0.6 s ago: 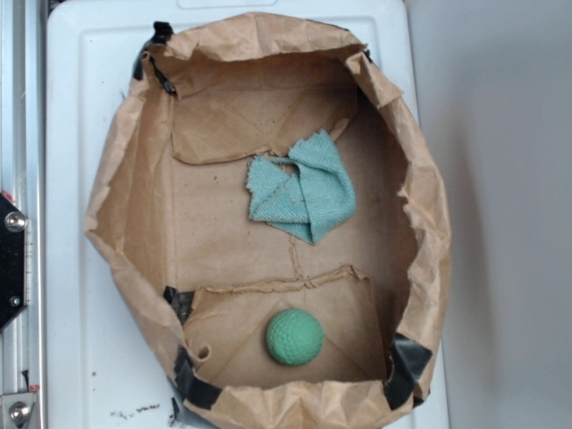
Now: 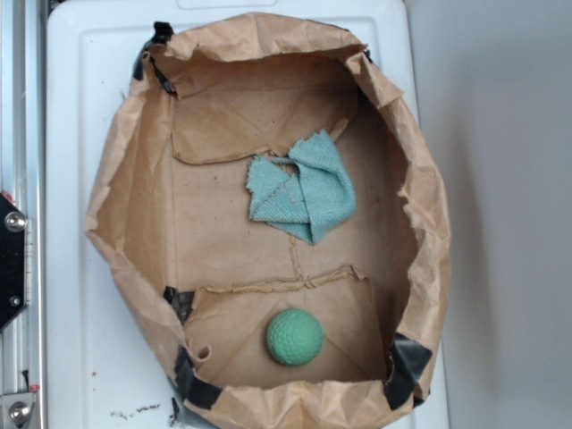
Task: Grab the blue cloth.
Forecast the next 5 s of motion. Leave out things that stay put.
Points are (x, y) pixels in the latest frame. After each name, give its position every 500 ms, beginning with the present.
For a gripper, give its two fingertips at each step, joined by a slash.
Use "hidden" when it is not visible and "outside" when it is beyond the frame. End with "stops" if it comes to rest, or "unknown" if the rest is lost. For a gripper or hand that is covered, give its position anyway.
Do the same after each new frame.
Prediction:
robot's right gripper: outside (158, 164)/(173, 286) (258, 150)/(278, 255) (318, 156)/(337, 251) (318, 157)/(338, 247) (321, 157)/(340, 247) (334, 143)/(354, 220) (346, 148)/(366, 217) (354, 171)/(364, 204) (342, 190)/(349, 212) (324, 183)/(331, 208)

